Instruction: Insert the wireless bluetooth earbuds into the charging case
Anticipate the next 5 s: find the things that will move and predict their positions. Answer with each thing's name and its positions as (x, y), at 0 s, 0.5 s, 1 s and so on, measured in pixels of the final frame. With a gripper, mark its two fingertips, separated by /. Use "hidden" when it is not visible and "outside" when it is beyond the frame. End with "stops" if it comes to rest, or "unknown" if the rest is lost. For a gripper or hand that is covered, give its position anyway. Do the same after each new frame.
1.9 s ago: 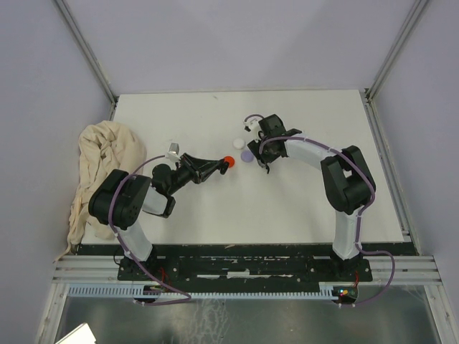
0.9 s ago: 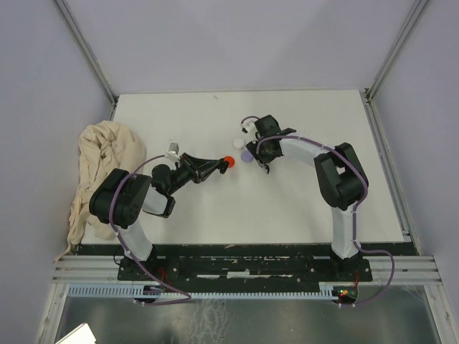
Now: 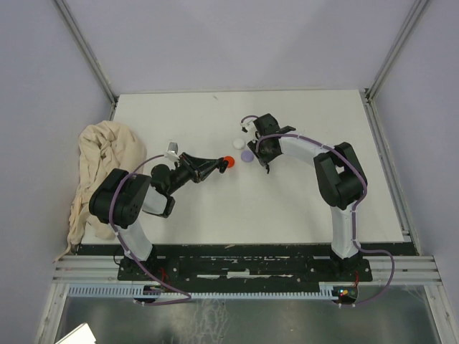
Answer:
black charging case: (223, 166) (223, 166) (222, 166) (222, 166) (222, 166) (222, 166) (229, 166) (231, 164) (231, 162) stops
black earbud: (262, 164) (262, 164) (262, 164) (262, 164) (262, 163) (258, 150) (247, 146) (239, 149) (235, 152) (232, 154) (232, 155)
robot's left gripper: (218, 163)/(218, 161) (218, 163)/(218, 161) (217, 163)/(217, 161) (217, 163)/(217, 161) (217, 164)/(217, 162) (217, 164)/(217, 161) (224, 162)/(224, 160) (227, 161)/(227, 158) (227, 159)/(226, 157) stops
robot's right gripper: (262, 163)/(267, 159) (261, 164)/(266, 160) (261, 163)/(266, 160) (261, 163)/(265, 160) (263, 162)/(265, 160) (257, 148)/(259, 147) (247, 143)/(249, 142) (238, 148)/(240, 146) (234, 149)/(235, 148) (232, 152)/(234, 151) (232, 153)/(233, 152)

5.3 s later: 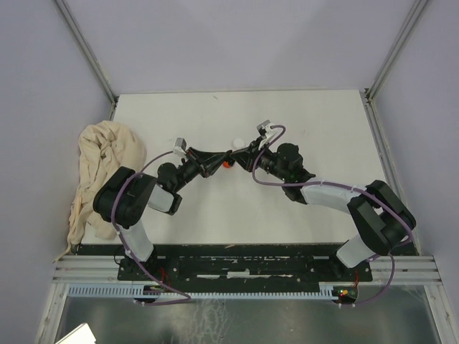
robot's left gripper: (226, 156)/(226, 153) (227, 156)/(226, 154) (225, 157)/(224, 155) (223, 162)/(223, 159) (223, 161)/(223, 159) (223, 162)/(222, 159) stops
robot's right gripper: (231, 154)/(233, 153) (231, 157)/(239, 151) (258, 147)/(273, 144) (267, 165)/(281, 161) (264, 172)/(277, 168) (263, 175)/(276, 171) (260, 174)/(273, 171) (254, 176)/(266, 172) (259, 169)/(271, 165) (262, 166)/(272, 164) (263, 166)/(272, 164)

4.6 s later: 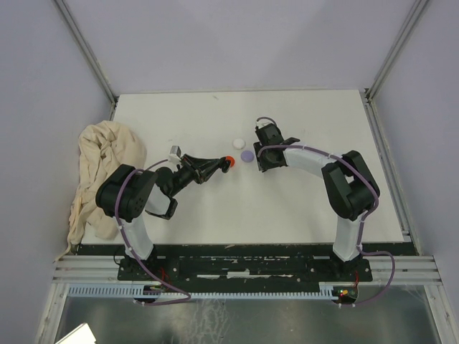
black charging case: (225, 166) (225, 166) (225, 166) (225, 166) (226, 165) (229, 166) (232, 168) (235, 168) stops
black earbud: hidden hidden hidden (265, 169) hidden hidden hidden (237, 163) stops
robot's left gripper: (220, 163)/(220, 160) (220, 163)/(219, 160) (220, 163)/(220, 161) (220, 163)/(220, 161) (220, 162)/(220, 160) (224, 163)/(224, 160) (229, 165)/(229, 162) stops
robot's right gripper: (262, 166)/(272, 164) (264, 167)/(272, 165) (265, 166)/(270, 165) (266, 166)/(269, 165) (260, 149)/(264, 148) (251, 147)/(255, 145) (238, 155)/(240, 152) (233, 161)/(235, 158) (234, 166)/(235, 163) stops

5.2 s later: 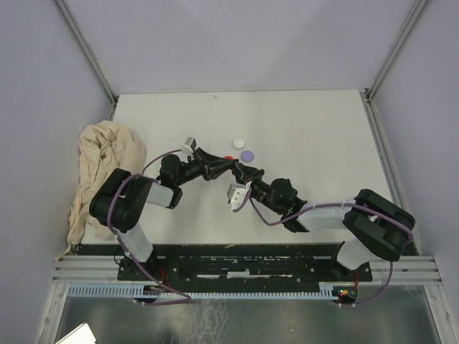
black charging case: (235, 165) (235, 165) (236, 164) (236, 164) (236, 164) (236, 163) (235, 164) (233, 163) (226, 161) (221, 160) (221, 159)
robot's left gripper: (232, 164)/(232, 161) (232, 163)/(232, 160) (232, 162)/(232, 159) (232, 163)/(232, 160) (232, 162)/(231, 159) (231, 160)/(230, 157) (230, 160)/(230, 157) (228, 158)/(227, 155) (218, 156)/(218, 153) stops
robot's right gripper: (232, 167)/(234, 164) (233, 168)/(234, 165) (234, 167)/(235, 164) (233, 168)/(234, 166) (233, 169)/(234, 166) (229, 173)/(232, 167) (236, 161)/(245, 150) (251, 155)/(276, 142) (256, 164)/(280, 154) (240, 175)/(262, 163) (223, 180)/(243, 167)

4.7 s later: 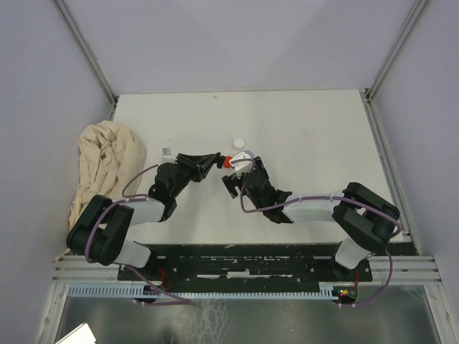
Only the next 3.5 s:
black charging case: (220, 161) (222, 158) (222, 160) (222, 164) (222, 173) (215, 164) (209, 157) (209, 157)
robot's left gripper: (214, 158)/(214, 155) (218, 158)/(217, 155) (216, 160)/(216, 157) (216, 164)/(215, 161) (215, 172)/(216, 169) (204, 164)/(206, 161) (200, 158)/(206, 148) (173, 160)/(182, 147)
robot's right gripper: (230, 179)/(251, 166) (218, 175)/(238, 162) (220, 166)/(242, 154) (228, 165)/(250, 154) (258, 152)/(284, 147) (259, 159)/(284, 153) (260, 161)/(284, 155) (273, 150)/(299, 153)

